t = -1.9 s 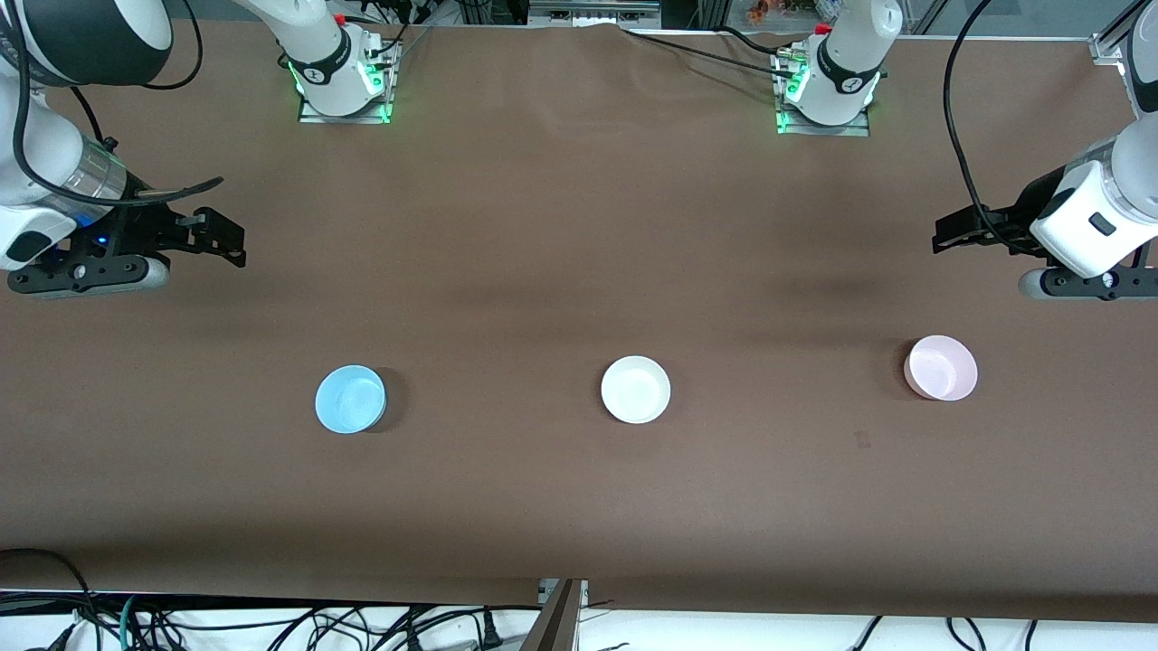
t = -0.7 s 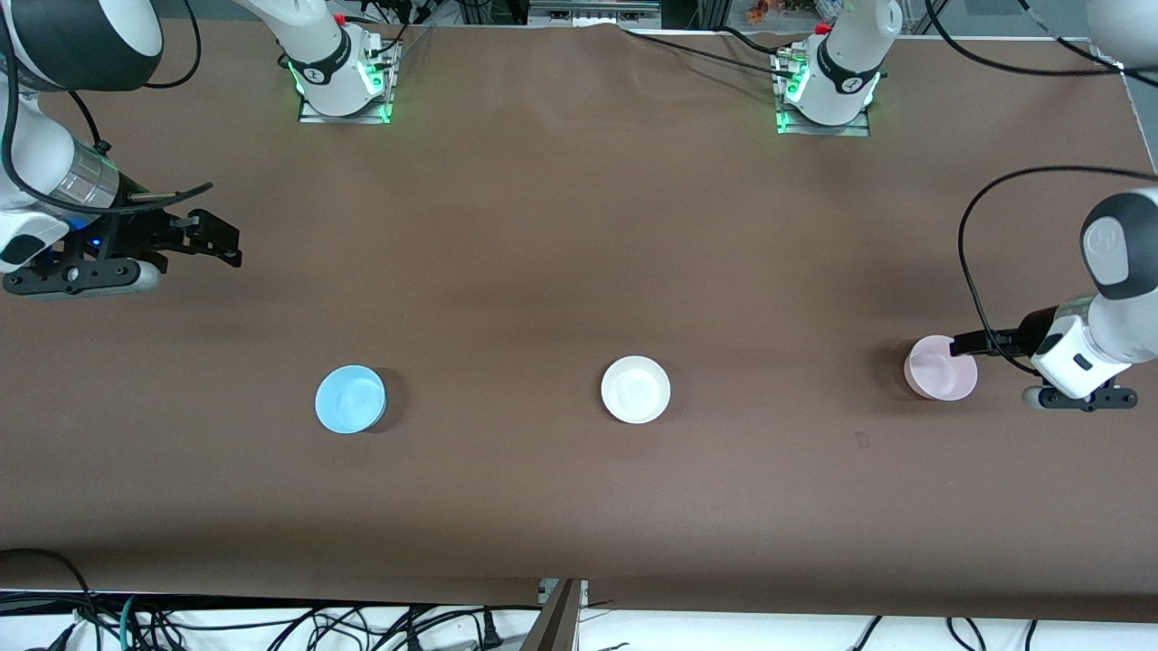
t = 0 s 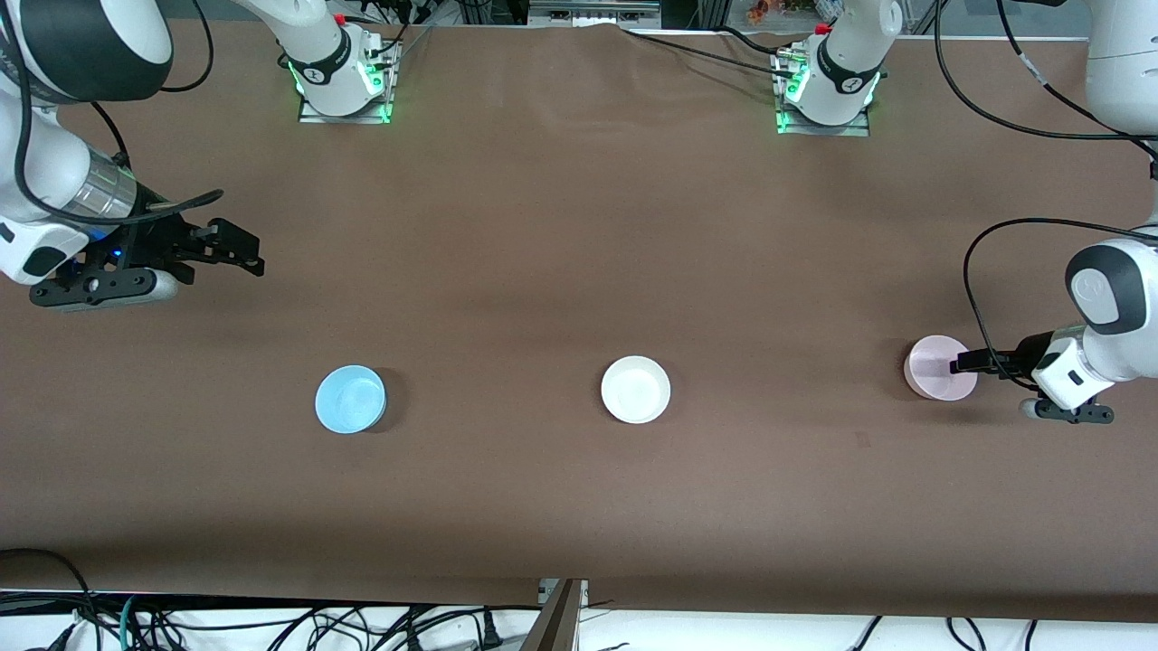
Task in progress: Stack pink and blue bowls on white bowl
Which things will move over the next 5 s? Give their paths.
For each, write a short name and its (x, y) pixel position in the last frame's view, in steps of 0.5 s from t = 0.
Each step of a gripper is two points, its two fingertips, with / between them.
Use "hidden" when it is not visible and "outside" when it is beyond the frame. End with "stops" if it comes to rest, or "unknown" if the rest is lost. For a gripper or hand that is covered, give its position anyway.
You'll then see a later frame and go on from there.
pink bowl: (941, 367) (938, 367) (934, 367) (929, 365) (884, 365) (795, 369) (706, 372) (649, 379) (642, 391) stops
robot's left gripper: (953, 369)/(999, 374) (948, 365)/(988, 370) (959, 367)/(969, 369) (956, 368)/(960, 369) (949, 373)/(950, 373) (844, 381)/(845, 381) (730, 371)/(732, 371) (678, 378)/(679, 378) (672, 391)/(674, 391) stops
robot's right gripper: (194, 279)/(258, 271) (197, 287)/(259, 282) (197, 288)/(258, 282) (201, 297)/(262, 289) (207, 314)/(266, 306) (221, 369)/(275, 363) (277, 396)/(322, 390) (291, 405)/(328, 401) (302, 404)/(324, 402) (313, 403)/(321, 403) (326, 403)/(326, 403)

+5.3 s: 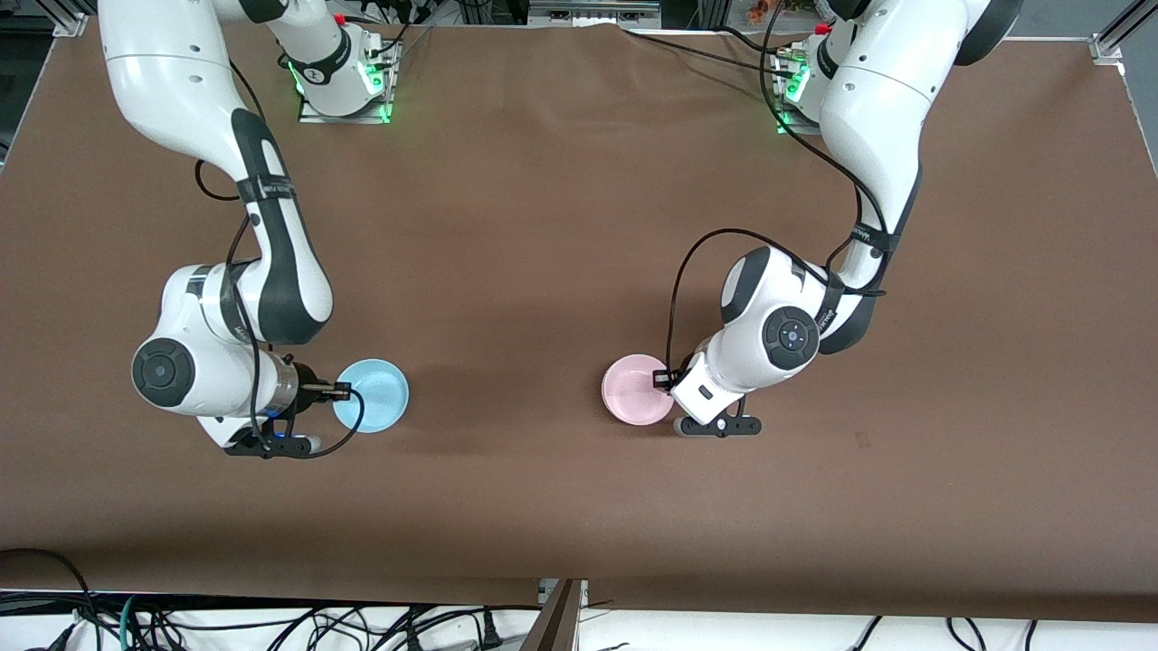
blue bowl: (371, 394) (390, 392) (405, 389) (469, 386) (558, 382) (620, 383) (633, 386) stops
robot's left gripper: (668, 389)/(669, 389) (658, 388)/(675, 388) (651, 389)/(699, 388) (675, 397)/(725, 397) (775, 393)/(830, 393) (883, 341)/(947, 336) (950, 290)/(1021, 282) (951, 289)/(1021, 279) (965, 290)/(1035, 279) stops
robot's right gripper: (337, 395)/(338, 395) (355, 390)/(356, 390) (371, 385)/(372, 386) (425, 376)/(426, 376) (525, 366)/(526, 367) (603, 359)/(604, 360) (609, 370)/(609, 370) (615, 363)/(616, 364) (611, 365)/(612, 366) (609, 366)/(615, 371) (593, 363)/(620, 383)

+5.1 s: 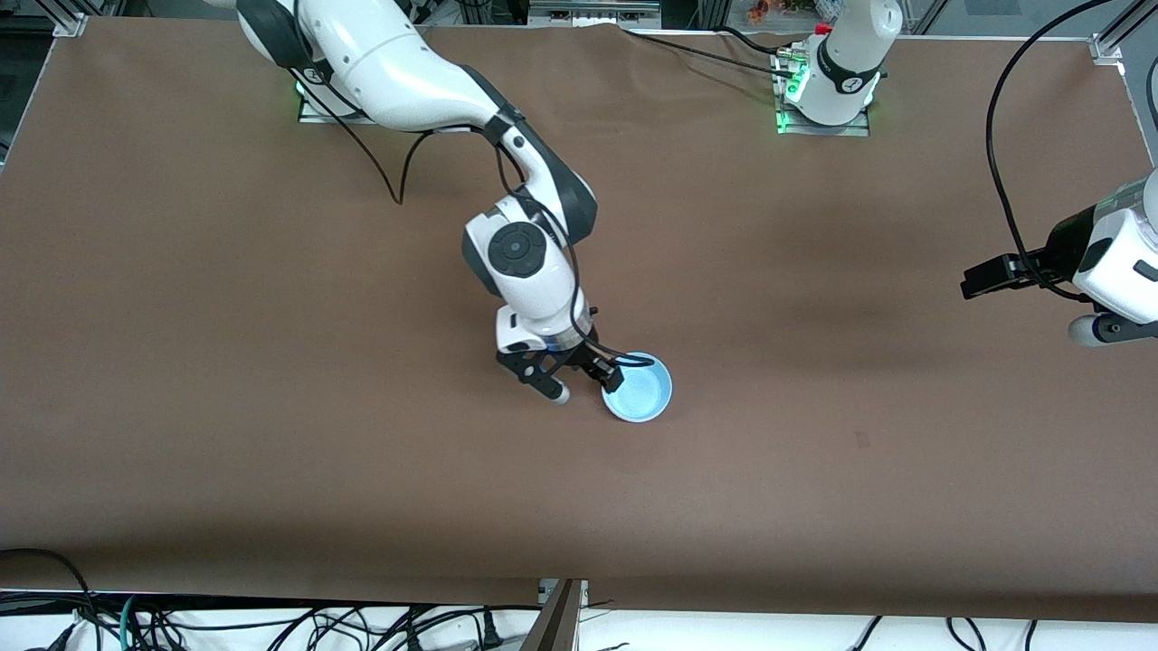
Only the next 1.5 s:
robot's right gripper: (579, 368)/(610, 388) (444, 360)/(498, 378) (269, 279)/(334, 279) (210, 260)/(274, 250)

